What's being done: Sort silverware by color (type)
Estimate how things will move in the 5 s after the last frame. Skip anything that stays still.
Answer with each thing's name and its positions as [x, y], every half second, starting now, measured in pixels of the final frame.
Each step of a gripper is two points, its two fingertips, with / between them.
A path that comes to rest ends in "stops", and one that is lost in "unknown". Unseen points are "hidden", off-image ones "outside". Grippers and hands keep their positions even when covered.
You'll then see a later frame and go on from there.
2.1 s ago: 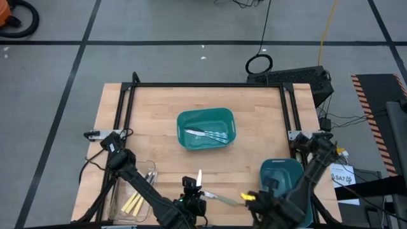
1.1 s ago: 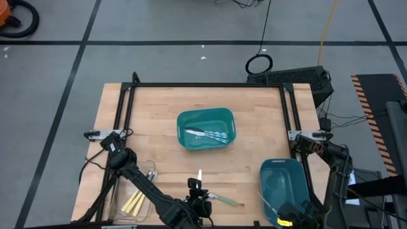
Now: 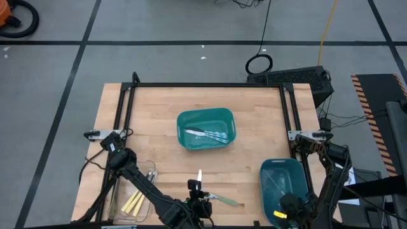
green-handled table knife: [198, 193] [198, 193] [198, 193] [198, 193] [198, 193] [198, 193] [198, 193] [200, 192] [203, 190] [206, 189] [210, 185]
robot's left gripper: [209, 193]/[209, 199] [212, 195]/[211, 201] [214, 196]/[213, 202] [209, 193]/[207, 200] [200, 188]/[197, 196] [197, 199]/[190, 202] [198, 199]/[193, 200] [202, 196]/[199, 197] [204, 191]/[202, 191] [207, 190]/[206, 191] [212, 185]/[210, 186]
robot's right gripper: [291, 203]/[292, 202] [279, 203]/[285, 199] [255, 203]/[258, 196] [241, 207]/[243, 200] [228, 201]/[231, 195] [223, 203]/[225, 196] [222, 201]/[223, 194] [221, 196]/[222, 189] [220, 193]/[221, 187] [226, 204]/[228, 197] [220, 202]/[222, 196]

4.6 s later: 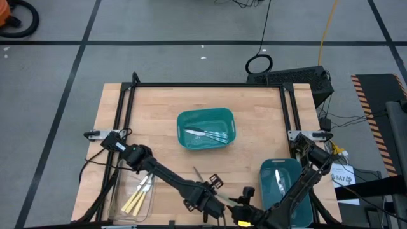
green-handled table knife: [207, 188] [210, 184] [214, 179] [219, 178] [223, 179] [231, 182] [239, 190] [242, 198] [268, 192] [288, 187] [289, 185]
robot's left gripper: [209, 189]/[207, 190] [212, 183]/[211, 185] [212, 180]/[211, 181] [208, 174]/[207, 176] [204, 174]/[203, 176] [204, 187]/[203, 189] [212, 192]/[211, 194] [217, 196]/[217, 198] [217, 209]/[217, 211] [225, 217]/[224, 219] [223, 205]/[222, 208]
robot's right gripper: [226, 204]/[228, 198] [218, 199]/[220, 193] [217, 189]/[218, 187] [222, 191]/[222, 190] [230, 186]/[231, 185] [244, 193]/[245, 191] [254, 195]/[254, 193] [261, 203]/[261, 202] [283, 189]/[282, 187] [300, 184]/[299, 183] [305, 181]/[304, 180]

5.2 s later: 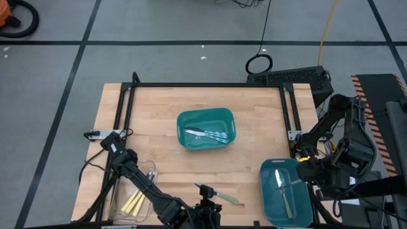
green-handled table knife: [289, 184] [286, 183] [284, 183] [277, 192] [272, 197] stops
robot's left gripper: [223, 205]/[222, 207] [223, 205]/[222, 208] [222, 205]/[222, 208] [224, 202]/[224, 205] [219, 202]/[219, 204] [213, 205]/[213, 207] [221, 201]/[220, 211] [225, 189]/[223, 198] [222, 193]/[221, 198] [225, 192]/[224, 193] [224, 192]/[224, 193]
robot's right gripper: [304, 181]/[304, 179] [298, 180]/[298, 178] [300, 179]/[300, 177] [300, 182]/[300, 173] [288, 186]/[288, 177] [262, 195]/[263, 186] [247, 208]/[247, 199] [246, 208]/[247, 199] [248, 202]/[249, 194] stops

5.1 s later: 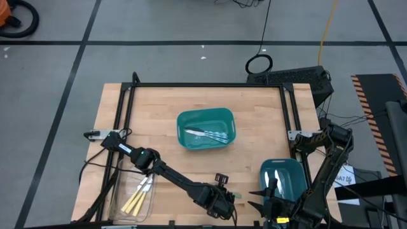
green-handled table knife: [218, 192] [216, 191] [216, 190] [217, 190] [217, 190] [217, 194] [216, 195] [216, 196] [216, 197] [216, 199] [216, 200]
robot's left gripper: [224, 191]/[224, 192] [223, 191]/[223, 192] [206, 187]/[206, 188] [205, 190]/[205, 191] [205, 193]/[204, 194] [204, 194]/[204, 195] [201, 196]/[201, 197] [190, 198]/[190, 199] [201, 195]/[200, 203] [203, 189]/[202, 198] [204, 195]/[203, 200]
robot's right gripper: [248, 201]/[249, 193] [245, 199]/[247, 191] [232, 202]/[233, 195] [228, 197]/[230, 190] [229, 194]/[230, 191] [231, 196]/[231, 195] [231, 198]/[231, 197] stops

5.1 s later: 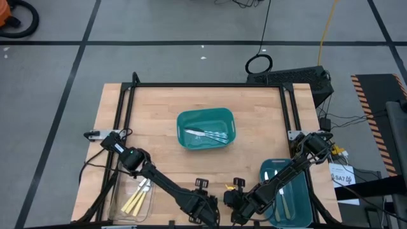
green-handled table knife: [216, 200] [218, 201] [218, 200] [227, 197] [240, 192] [252, 187] [277, 187] [296, 182] [293, 185] [292, 187] [277, 196]
robot's left gripper: [204, 196]/[203, 199] [204, 196]/[204, 197] [204, 196]/[204, 196] [205, 189]/[205, 195] [204, 185]/[204, 192] [202, 189]/[203, 195] [200, 192]/[201, 198] [201, 190]/[202, 196] [204, 186]/[205, 192] [204, 186]/[205, 192] [209, 179]/[210, 186]
robot's right gripper: [230, 200]/[230, 199] [229, 203]/[229, 200] [230, 201]/[230, 198] [235, 197]/[235, 196] [248, 189]/[248, 188] [269, 190]/[270, 189] [297, 205]/[298, 203] [313, 193]/[314, 192] [305, 196]/[306, 195] [304, 198]/[306, 196] [277, 189]/[280, 183]

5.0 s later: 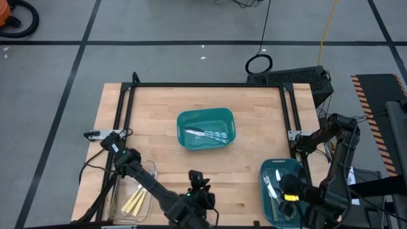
robot's left gripper: [209, 179]/[210, 186] [222, 180]/[221, 186] [226, 171]/[226, 173] [219, 162]/[219, 163] [204, 152]/[204, 154] [196, 144]/[196, 145] [197, 143]/[198, 145] [196, 142]/[196, 143] [190, 139]/[190, 140] [180, 134]/[180, 135] [174, 132]/[174, 133]
robot's right gripper: [277, 189]/[280, 183] [258, 175]/[260, 170] [250, 168]/[250, 168] [251, 162]/[251, 162] [247, 154]/[247, 154] [242, 150]/[242, 150] [239, 149]/[239, 149] [236, 148]/[236, 148] [239, 146]/[239, 146] [241, 141]/[241, 141] [244, 135]/[244, 135]

